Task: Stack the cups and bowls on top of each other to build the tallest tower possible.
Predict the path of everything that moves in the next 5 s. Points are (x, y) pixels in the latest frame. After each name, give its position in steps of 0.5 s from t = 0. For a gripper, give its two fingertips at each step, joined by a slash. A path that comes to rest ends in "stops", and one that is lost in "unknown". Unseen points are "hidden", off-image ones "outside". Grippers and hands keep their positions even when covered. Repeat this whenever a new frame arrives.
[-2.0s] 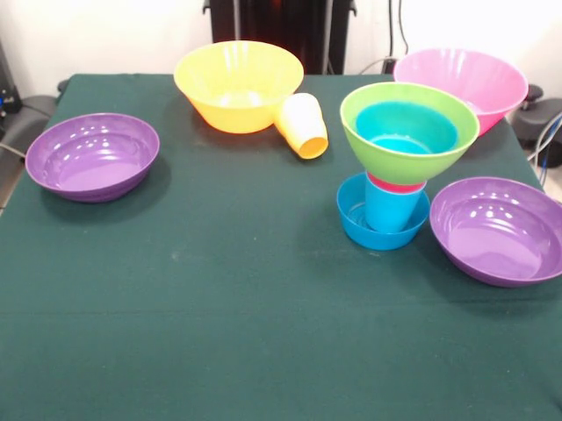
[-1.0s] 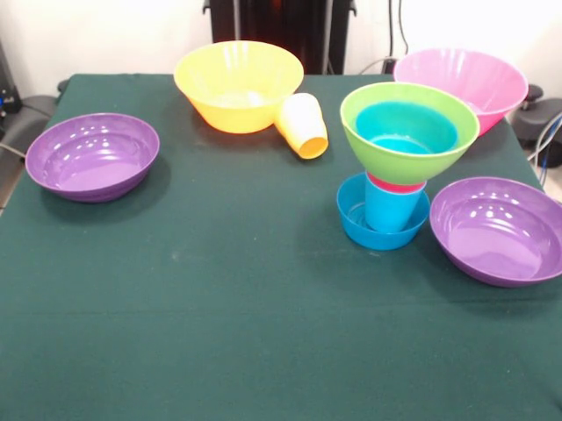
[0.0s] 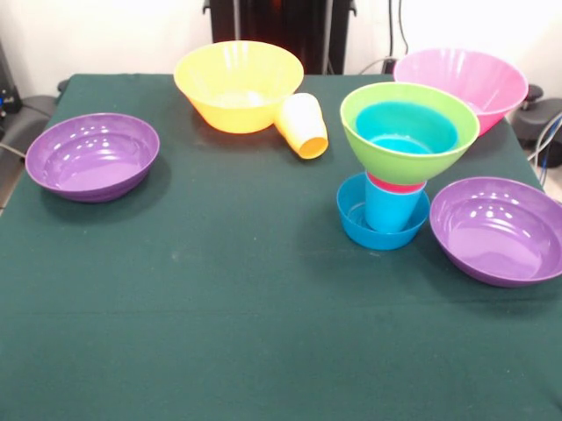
gripper: outside outside outside outside outside (151, 4)/outside (151, 33)/(104, 26) (146, 45)/(99, 39) (142, 76)/(97, 70) (163, 104)/(120, 98) (189, 123)/(148, 119)

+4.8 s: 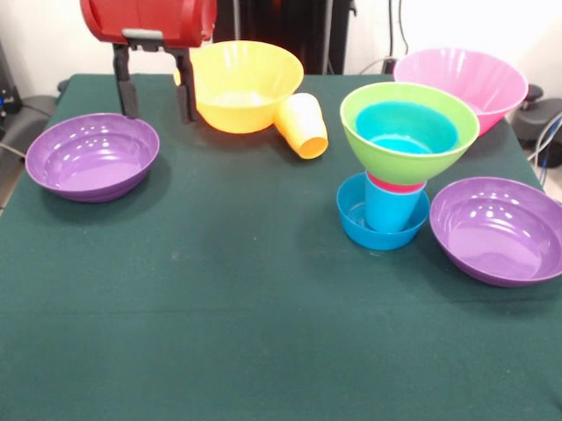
gripper: (179, 117)/(138, 113) (194, 130)/(153, 126) (205, 141)/(166, 139) (203, 141)/(165, 138) (199, 139)/(162, 136) (196, 142)/(159, 140) (192, 155)/(156, 153) (189, 158)/(153, 156) (182, 157)/(147, 154) (176, 148)/(142, 145) (173, 152)/(141, 149)

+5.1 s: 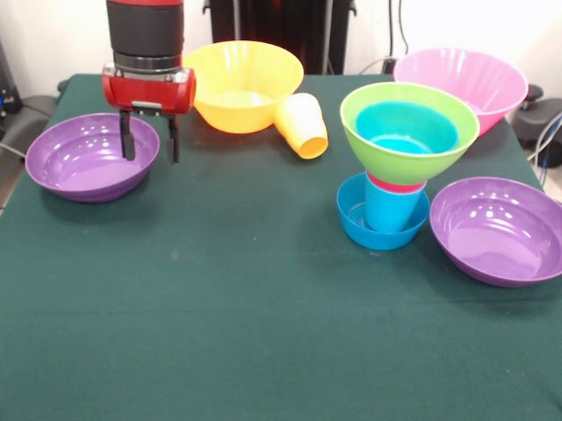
purple bowl: (92, 157) (92, 157) (90, 156) (87, 155) (86, 154) (85, 153) (85, 153) (85, 153) (85, 153) (87, 152) (109, 131)
gripper: (174, 154)/(143, 151) (186, 163)/(156, 160) (194, 163)/(165, 161) (190, 161)/(160, 158) (186, 160)/(157, 157) (179, 151)/(149, 148) (175, 144)/(144, 140) (170, 140)/(139, 136) (169, 138)/(141, 133) (178, 144)/(151, 139) (186, 154)/(159, 150)

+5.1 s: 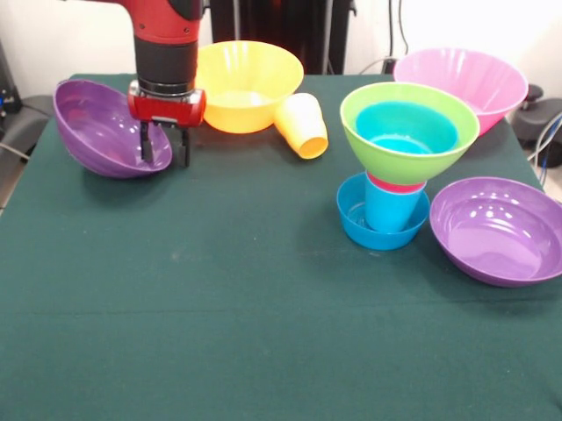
purple bowl: (112, 129) (112, 129) (98, 134) (93, 137) (88, 139) (76, 143) stops
gripper: (186, 155)/(160, 151) (186, 156)/(160, 152) (183, 155)/(156, 151) (171, 151)/(144, 147) (155, 152)/(143, 150) (149, 154)/(120, 148) (151, 154)/(123, 148) (149, 146)/(120, 139) (127, 136)/(127, 136) stops

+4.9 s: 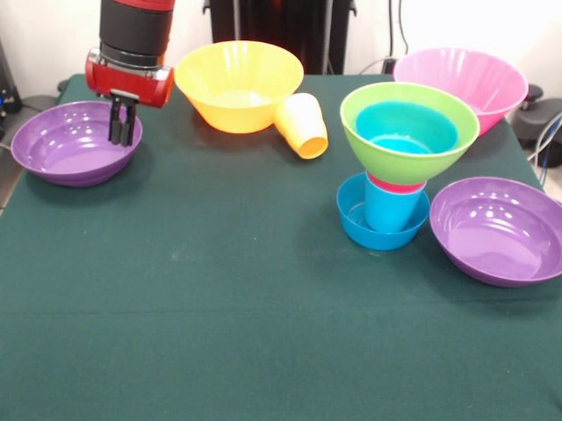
gripper: (127, 135)/(127, 135) (130, 136)/(130, 136) (147, 139)/(122, 132) (150, 140)/(121, 132) (164, 145)/(135, 138) (172, 147)/(144, 141) (166, 146)/(139, 140) (163, 145)/(136, 139) (162, 147)/(142, 142) (145, 143)/(143, 142) (144, 142)/(141, 142)

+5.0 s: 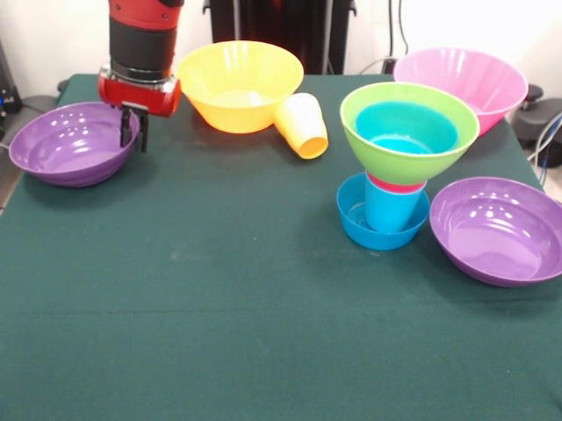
purple bowl: (75, 144) (75, 132) (90, 99) (127, 67) (167, 41) (208, 26) (248, 16) (287, 23) (315, 30) (350, 52) (375, 62)
gripper: (144, 142)/(141, 142) (131, 126)/(131, 126) (146, 96)/(146, 96) (186, 60)/(186, 60) (231, 34)/(231, 34) (275, 14)/(275, 14) (321, 2)/(321, 2) (357, 13)/(357, 13) (382, 22)/(382, 22) (411, 44)/(411, 44) (439, 63)/(439, 63)

